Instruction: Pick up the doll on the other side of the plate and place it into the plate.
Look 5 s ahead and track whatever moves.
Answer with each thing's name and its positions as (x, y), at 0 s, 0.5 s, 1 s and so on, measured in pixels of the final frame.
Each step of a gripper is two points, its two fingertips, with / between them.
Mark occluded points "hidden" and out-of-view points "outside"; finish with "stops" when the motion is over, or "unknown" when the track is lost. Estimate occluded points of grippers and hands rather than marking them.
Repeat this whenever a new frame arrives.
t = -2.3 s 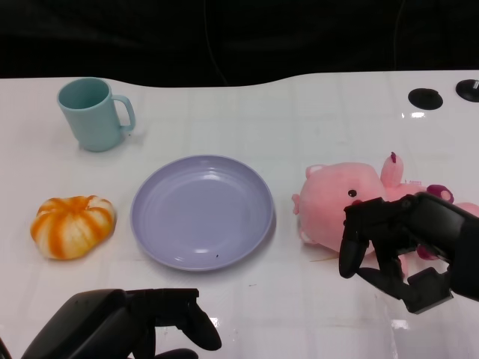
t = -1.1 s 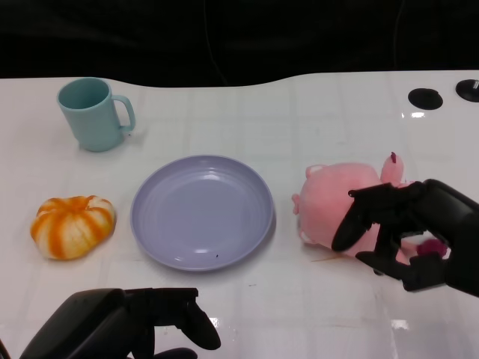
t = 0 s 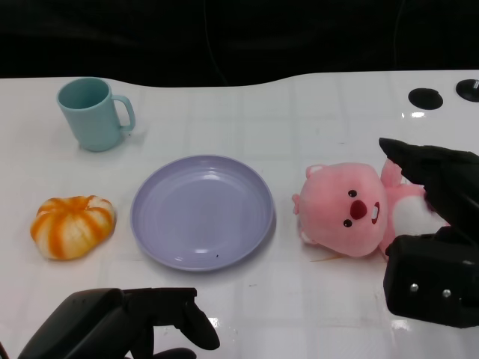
pink plush doll: (383, 211) (383, 211) (383, 211) (384, 209) (382, 206) (378, 204) (375, 201) (364, 197) (359, 194) (359, 185) (349, 166)
left gripper: (195, 355)/(216, 347) (202, 356)/(224, 349) (210, 357)/(232, 352) (209, 357)/(231, 350) (204, 357)/(227, 351) (196, 358)/(220, 352) (189, 358)/(212, 353) (188, 358)/(211, 352) (190, 358)/(212, 351) (192, 358)/(214, 350) (195, 358)/(217, 351)
right gripper: (397, 245)/(380, 141) (394, 242)/(384, 150) (391, 238)/(388, 159) (390, 233)/(383, 158) (386, 229)/(376, 158) (380, 226)/(367, 159) (374, 224)/(357, 160) (362, 221)/(345, 161) (357, 218)/(343, 162) (358, 209)/(350, 151) (347, 193)/(339, 129)

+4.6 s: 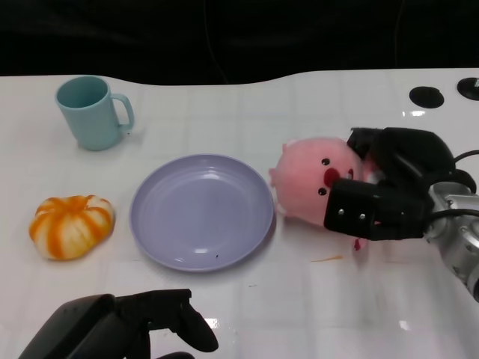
pink plush doll: (359, 182) (346, 162) (315, 146) (231, 162) (209, 181) (210, 181) (209, 185) (207, 193) stops
left gripper: (193, 358)/(215, 349) (196, 358)/(218, 351) (199, 358)/(222, 352) (205, 358)/(227, 350) (206, 358)/(228, 352) (206, 358)/(228, 351) (207, 356)/(229, 349) (209, 353)/(231, 347) (209, 350)/(232, 346) (207, 350)/(229, 347) (203, 353)/(225, 349)
right gripper: (358, 206)/(351, 148) (344, 189)/(336, 125) (314, 176)/(304, 107) (238, 188)/(226, 122) (219, 204)/(202, 138) (230, 197)/(205, 133) (267, 207)/(236, 134) (311, 233)/(276, 156) (345, 259)/(316, 216) (369, 281)/(349, 282) (373, 293)/(358, 300)

